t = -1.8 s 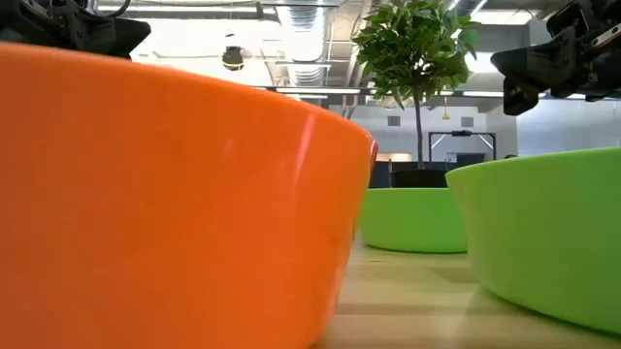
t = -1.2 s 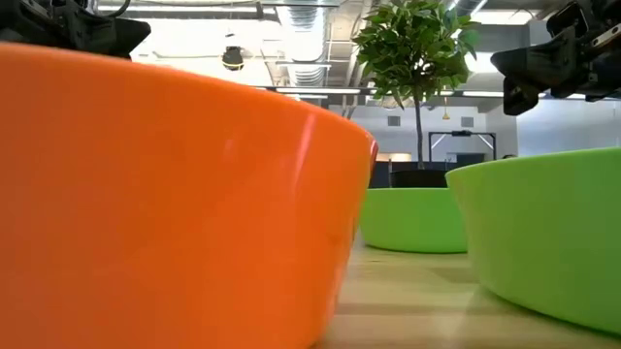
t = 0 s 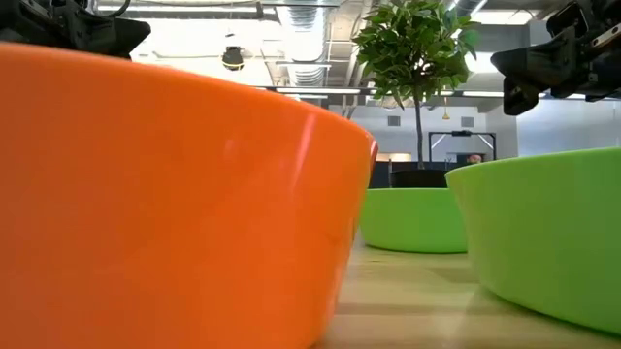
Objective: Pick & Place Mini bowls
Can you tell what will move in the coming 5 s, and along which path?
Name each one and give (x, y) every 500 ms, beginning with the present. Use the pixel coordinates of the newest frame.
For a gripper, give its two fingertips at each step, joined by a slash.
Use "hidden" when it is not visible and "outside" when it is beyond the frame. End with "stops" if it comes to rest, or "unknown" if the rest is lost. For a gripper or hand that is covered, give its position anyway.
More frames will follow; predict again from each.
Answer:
robot's left gripper: (148, 29)/(148, 29) (148, 29)/(148, 29) (148, 29)/(148, 28) (148, 29)/(148, 28) (148, 26)/(147, 25) (150, 22)/(149, 22) (154, 28)/(153, 27) (162, 42)/(161, 41) (170, 55)/(169, 54) (172, 18)/(164, 6) (199, 15)/(193, 3)

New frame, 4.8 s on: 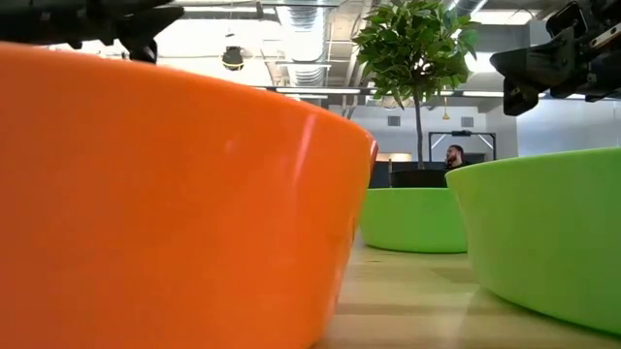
robot's left gripper: (185, 12)/outside (204, 19)/(199, 7) (205, 19)/(199, 7) outside (200, 31)/(195, 18) (198, 78)/(194, 68) (215, 97)/(212, 88) (228, 56)/(224, 44) (229, 39)/(225, 26) (212, 75)/(205, 63) (219, 131)/(216, 121)
robot's right gripper: (490, 62)/(490, 62) (490, 62)/(490, 62) outside outside (400, 21)/(397, 31) (369, 100)/(368, 108) (360, 88)/(361, 97) (359, 89)/(360, 98) (359, 89)/(360, 97) (359, 85)/(360, 94) (356, 79)/(357, 88)

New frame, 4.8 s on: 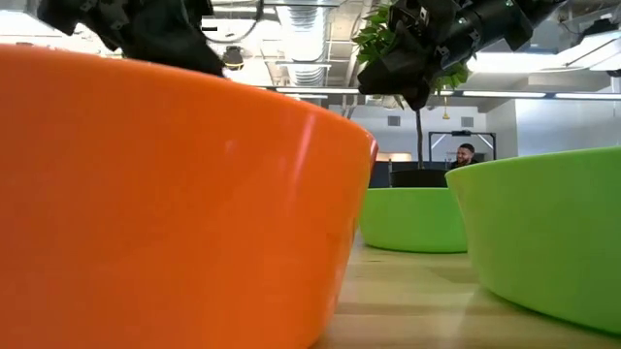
yellow mini bowl: hidden hidden hidden hidden hidden hidden hidden (221, 60) (204, 83) hidden hidden
robot's left gripper: (227, 88)/(223, 75) (212, 175)/(212, 167) (219, 163)/(220, 156) (210, 198)/(211, 193) (229, 177)/(231, 169) (227, 191)/(230, 185) (222, 210)/(223, 210) (216, 85)/(216, 85) (188, 75)/(188, 75) (178, 118)/(178, 117) (166, 128)/(169, 128)

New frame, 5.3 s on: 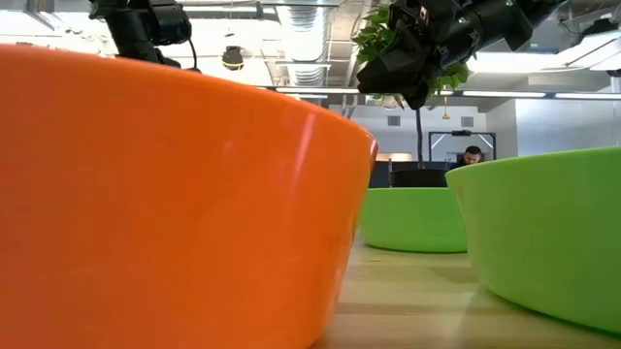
robot's left gripper: (164, 128)/(170, 127) (170, 93)/(176, 90) outside (211, 18)/(208, 10) (220, 22)/(218, 14) stops
robot's right gripper: (356, 78)/(356, 87) (356, 78)/(356, 87) (327, 91)/(329, 100) (282, 87)/(283, 95) (259, 140)/(262, 145) (258, 139)/(260, 143) (262, 144)/(263, 148) (263, 147)/(264, 151) (265, 179)/(267, 182) (268, 189)/(270, 192) (271, 195)/(275, 198)

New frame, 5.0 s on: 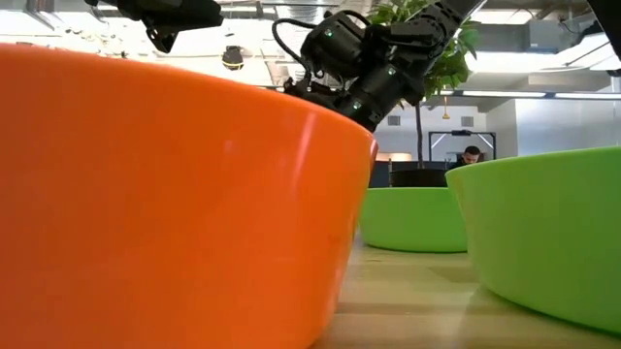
robot's left gripper: (221, 20)/(218, 12) (221, 20)/(218, 12) (221, 19)/(218, 11) (222, 16)/(219, 8) (224, 9)/(221, 0) (226, 2)/outside outside outside outside outside outside
robot's right gripper: (271, 195)/(275, 198) (285, 204)/(285, 204) (250, 124)/(250, 124) (248, 88)/(248, 88) (255, 98)/(255, 98) (257, 105)/(257, 105) (253, 120)/(253, 120) (248, 116)/(252, 117) (266, 58)/(269, 64) (348, 22)/(346, 31) (404, 61)/(399, 66)

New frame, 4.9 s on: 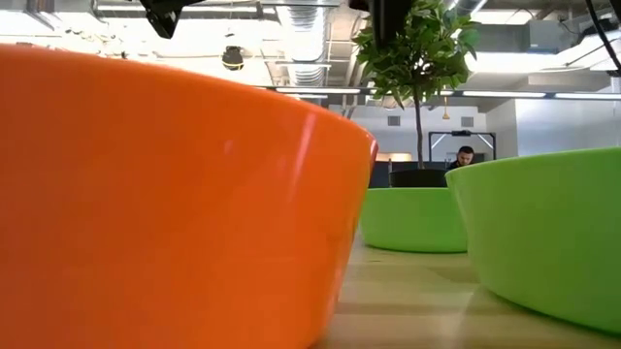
green mini bowl: (425, 220) (425, 220) (425, 220) (425, 220) (425, 220) (425, 220) (425, 220) (428, 219) (398, 178) (368, 136) (338, 95)
robot's right gripper: (389, 50)/(383, 56) (410, 69)/(411, 78) (386, 128)/(389, 137) (369, 123)/(373, 135) (384, 170)/(394, 181) (374, 178)/(385, 186) (375, 186)/(388, 193) (397, 221)/(407, 225) (387, 199)/(388, 200) (321, 59)/(321, 59) (332, 94)/(332, 94)

